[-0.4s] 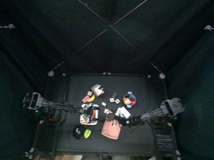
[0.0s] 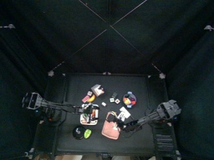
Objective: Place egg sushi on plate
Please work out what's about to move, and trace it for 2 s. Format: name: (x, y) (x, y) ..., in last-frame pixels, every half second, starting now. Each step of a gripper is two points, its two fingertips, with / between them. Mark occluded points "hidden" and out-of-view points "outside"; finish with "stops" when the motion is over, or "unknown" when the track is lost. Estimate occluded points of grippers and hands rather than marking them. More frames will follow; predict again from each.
egg sushi: (110, 114) (111, 119) hidden hidden hidden
robot's right gripper: (113, 119)/(116, 114) (111, 123)/(113, 118) stops

